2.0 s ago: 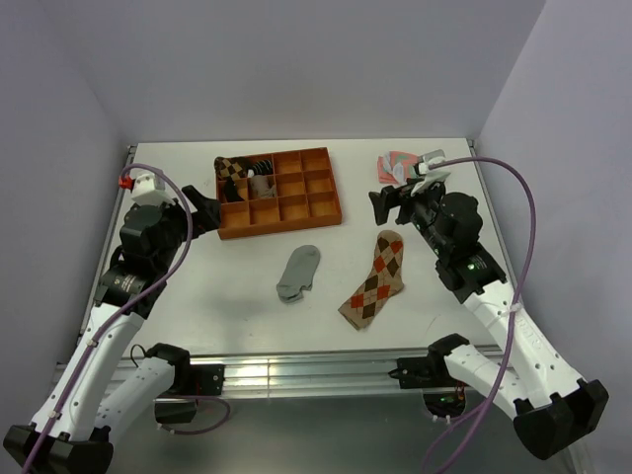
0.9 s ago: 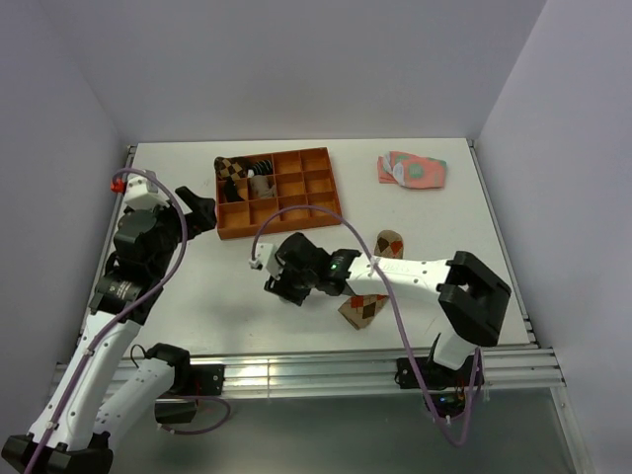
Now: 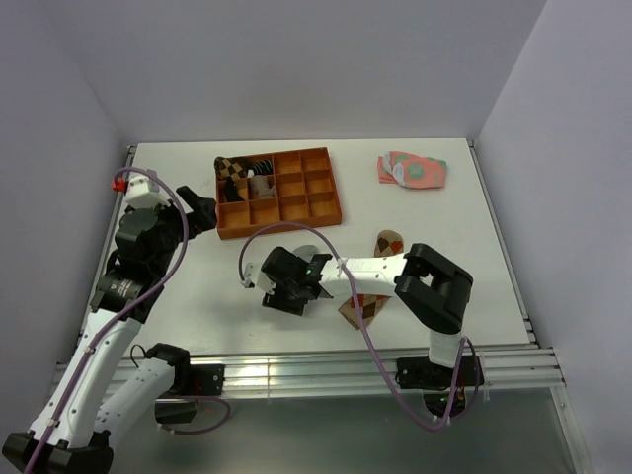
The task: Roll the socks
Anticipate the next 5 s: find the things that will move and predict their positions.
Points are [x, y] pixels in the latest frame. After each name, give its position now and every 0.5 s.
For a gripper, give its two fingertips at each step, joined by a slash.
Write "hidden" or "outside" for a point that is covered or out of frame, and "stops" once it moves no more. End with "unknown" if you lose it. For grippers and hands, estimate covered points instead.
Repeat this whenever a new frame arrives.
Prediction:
grey sock: [298, 274] [298, 274] [300, 275] [303, 278] [306, 280] [309, 280] [310, 280] [310, 280] [310, 279] [307, 277] [309, 286]
robot's left gripper: [179, 211]/[211, 200] [185, 214]/[214, 201] [225, 241]/[236, 236] [260, 265]/[272, 265] [289, 279]/[302, 284] [295, 285]/[309, 290] [299, 286]/[311, 290] [301, 287]/[312, 292] [311, 285]/[311, 285] [303, 288]/[303, 288] [300, 299]/[300, 299]
robot's right gripper: [289, 308]/[293, 290] [290, 300]/[291, 299] [296, 297]/[297, 296] [306, 302]/[306, 302] [310, 303]/[310, 303] [312, 298]/[312, 298] [314, 299]/[314, 299] [315, 296]/[315, 296] [316, 296]/[316, 296] [318, 280]/[323, 278] [337, 264]/[341, 258]

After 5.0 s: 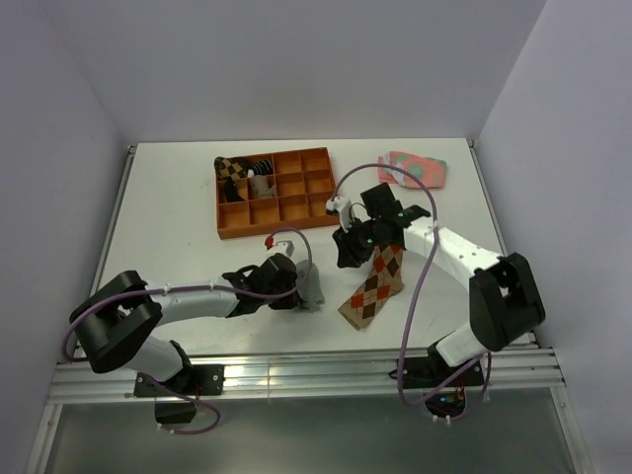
robot's left gripper: [300, 300]/[300, 300] [305, 301]/[305, 301] [309, 302]/[309, 302] [310, 302]/[310, 302] [310, 302]/[310, 302] [298, 300]/[305, 297] [276, 296]/[287, 292] [287, 289]/[298, 289] [298, 291]/[309, 294] [301, 294]/[308, 296] [307, 296]/[307, 296]
robot's right gripper: [338, 265]/[342, 259] [321, 298]/[321, 287] [320, 316]/[318, 306] [319, 314]/[317, 304] [317, 308]/[316, 307] [314, 300]/[314, 299] [307, 304]/[307, 303] [315, 300]/[316, 300] [315, 300]/[316, 300] [315, 300]/[316, 300] [318, 294]/[322, 289]

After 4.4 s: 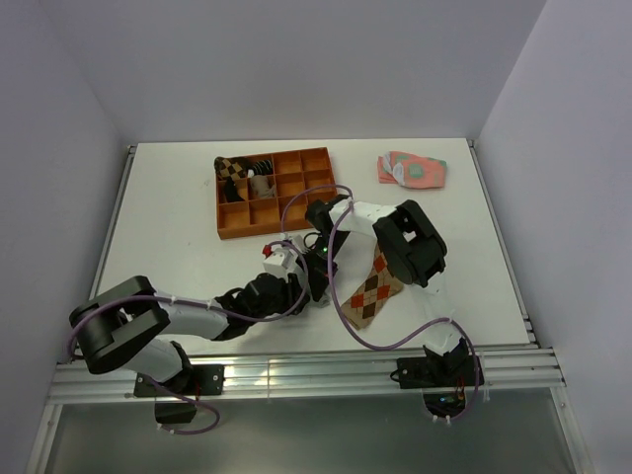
robot's left gripper: [300, 294]/[309, 296] [307, 295]/[307, 295] [306, 296]/[306, 296] [310, 296]/[310, 296] [311, 297]/[311, 297] [311, 297]/[311, 297] [302, 299]/[309, 295] [282, 297]/[291, 293] [290, 287]/[302, 288] [303, 286]/[315, 290] [308, 290]/[318, 293]
robot's right gripper: [315, 300]/[316, 300] [317, 298]/[320, 294] [336, 279]/[339, 269] [333, 306]/[332, 286] [324, 308]/[322, 289] [324, 303]/[323, 300] [323, 298]/[323, 296] stops

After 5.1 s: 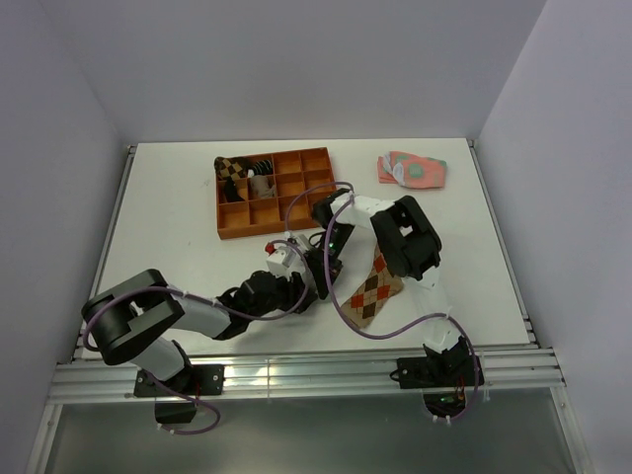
robot's left gripper: [307, 292]/[317, 295] [311, 294]/[314, 295] [317, 297]/[317, 297] [316, 297]/[316, 297] [316, 300]/[316, 300] [314, 304]/[314, 304] [313, 305]/[313, 305] [301, 305]/[304, 302] [290, 298]/[298, 295] [288, 290]/[303, 292] [301, 292]/[313, 296]
robot's right gripper: [322, 298]/[323, 297] [323, 296]/[324, 296] [328, 293]/[330, 288] [348, 280]/[351, 271] [339, 310]/[337, 290] [329, 314]/[326, 296] [324, 306]/[323, 300] [324, 302]/[323, 299] stops

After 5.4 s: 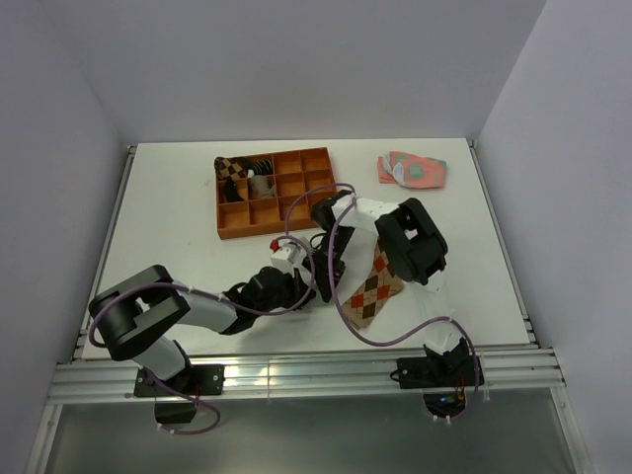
robot's left gripper: [314, 292]/[314, 292] [317, 293]/[317, 293] [314, 293]/[314, 293] [316, 293]/[316, 293] [318, 293]/[318, 293] [318, 293]/[318, 293] [317, 293]/[317, 293] [286, 288]/[295, 281] [286, 290]/[292, 277] [296, 295]/[300, 279] [312, 290]/[316, 275]
robot's right gripper: [325, 302]/[327, 298] [337, 283]/[341, 274] [352, 279]/[356, 266] [342, 303]/[342, 285] [334, 310]/[331, 293] [330, 305]/[328, 291] [326, 295]/[325, 289] [325, 290]/[325, 286] stops

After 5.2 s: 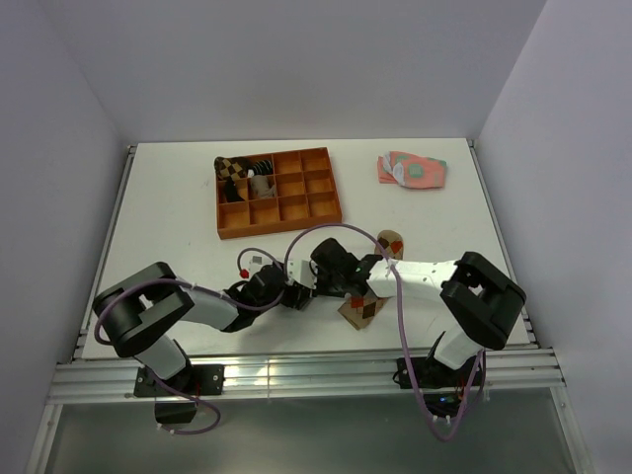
grey sock: hidden hidden hidden hidden hidden hidden [320, 289] [320, 288] [315, 285] [306, 283] [302, 282]
robot's left gripper: [315, 289]/[318, 274] [319, 289]/[322, 275] [320, 289]/[323, 274] [322, 289]/[325, 272] [328, 287]/[331, 271] [331, 290]/[334, 276] [331, 285]/[334, 276] [335, 278]/[336, 278] [333, 278]/[333, 278] [321, 272]/[321, 272] [314, 277]/[317, 272]
robot's right gripper: [326, 287]/[326, 283] [329, 287]/[330, 283] [331, 285]/[332, 281] [333, 283]/[334, 279] [338, 285]/[339, 281] [342, 292]/[343, 288] [346, 290]/[347, 287] [351, 289]/[352, 285] [349, 290]/[351, 286] [338, 292]/[341, 284] [334, 284]/[334, 284]

